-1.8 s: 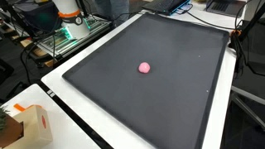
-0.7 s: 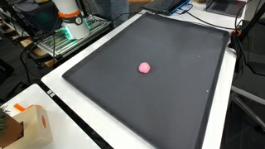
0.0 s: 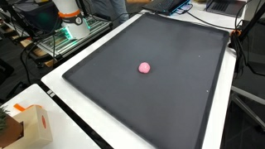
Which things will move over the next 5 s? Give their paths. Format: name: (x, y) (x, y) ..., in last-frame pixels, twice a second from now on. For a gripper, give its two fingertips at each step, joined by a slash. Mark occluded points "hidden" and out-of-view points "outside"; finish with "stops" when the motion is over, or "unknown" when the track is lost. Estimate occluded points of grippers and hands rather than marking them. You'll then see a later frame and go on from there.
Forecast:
wooden roller: (137, 0) (137, 0) (137, 0) (139, 0) (146, 1) (148, 15) (144, 27) (141, 32) (140, 34) (136, 43) (134, 56)
gripper: outside outside outside outside outside outside (139, 4)/outside (132, 16)/(138, 7) (132, 16)/(138, 7) (127, 35)/(133, 24) (121, 57)/(127, 44)

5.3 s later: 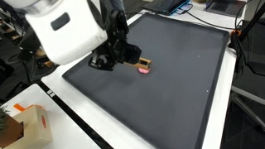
wooden roller: (135, 61) (132, 64) (130, 67) (130, 67) (134, 67) (140, 64) (144, 54) (145, 44) (145, 41) (146, 39) (147, 37)
gripper: (120, 63)/(125, 49) (117, 68)/(123, 55) (116, 71)/(121, 58) (116, 72)/(121, 58) (120, 71)/(125, 57) (127, 65)/(132, 51) (132, 50)/(137, 37) (137, 32)/(141, 23) (141, 22)/(143, 15) (141, 24)/(143, 17) (141, 24)/(143, 17)

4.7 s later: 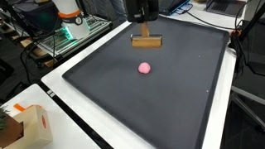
wooden roller: (146, 38) (147, 37) (149, 36) (150, 37) (149, 39) (148, 41) (147, 43) (146, 44) (145, 45) stops
gripper: (141, 24)/(143, 17) (142, 22)/(144, 17) (151, 16)/(151, 15) (152, 16)/(152, 18) (151, 18)/(151, 21) (149, 22)/(149, 24) (148, 24)/(149, 26) (147, 26)/(148, 28) (147, 27)/(147, 29) stops

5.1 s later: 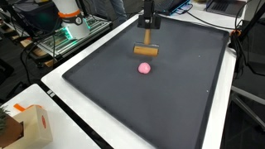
wooden roller: (147, 46) (150, 42) (153, 38) (153, 33) (150, 30) (147, 32) (140, 40) (135, 48) (135, 54) (139, 56) (142, 59)
gripper: (148, 29)/(149, 28) (152, 27)/(154, 25) (155, 18)/(157, 15) (156, 8)/(155, 6) (154, 3)/(150, 1) (154, 5)/(150, 4) (144, 26)/(140, 20) (139, 37)/(134, 31) (140, 45)/(136, 39) (145, 47)/(140, 41) (147, 47)/(142, 42)

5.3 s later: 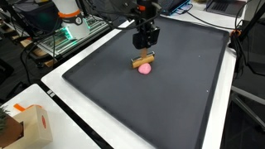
pink dough: (145, 69) (145, 69) (145, 69) (146, 70) (146, 72) (147, 73) (148, 75) (149, 77) (146, 74) (143, 69) (144, 73)
wooden roller: (143, 59) (144, 60) (145, 61) (146, 62) (147, 64) (149, 65) (151, 69) (151, 72) (147, 70) (142, 66) (144, 67)
gripper: (148, 48)/(143, 43) (149, 49)/(144, 43) (150, 50)/(145, 44) (151, 51)/(146, 46) (152, 53)/(147, 47) (153, 54)/(148, 48) (155, 57)/(150, 51) (156, 61)/(151, 55) (151, 59)/(146, 53) (145, 56)/(141, 49) (147, 57)/(142, 51)

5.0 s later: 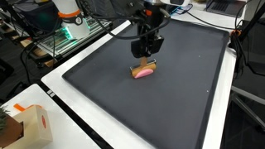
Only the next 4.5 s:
pink dough: (144, 73) (143, 77) (142, 79) (141, 81) (139, 83) (138, 85) (135, 86) (133, 88) (129, 88) (124, 87)
wooden roller: (144, 67) (143, 71) (141, 74) (139, 76) (136, 78) (131, 81) (126, 83) (120, 84) (114, 84) (106, 84)
gripper: (147, 57)/(142, 51) (145, 60)/(139, 54) (142, 63)/(137, 56) (142, 64)/(136, 58) (138, 66)/(132, 60) (132, 69)/(127, 62) (126, 72)/(122, 65) (117, 73)/(116, 65) (109, 73)/(110, 65) (101, 73)/(103, 65)

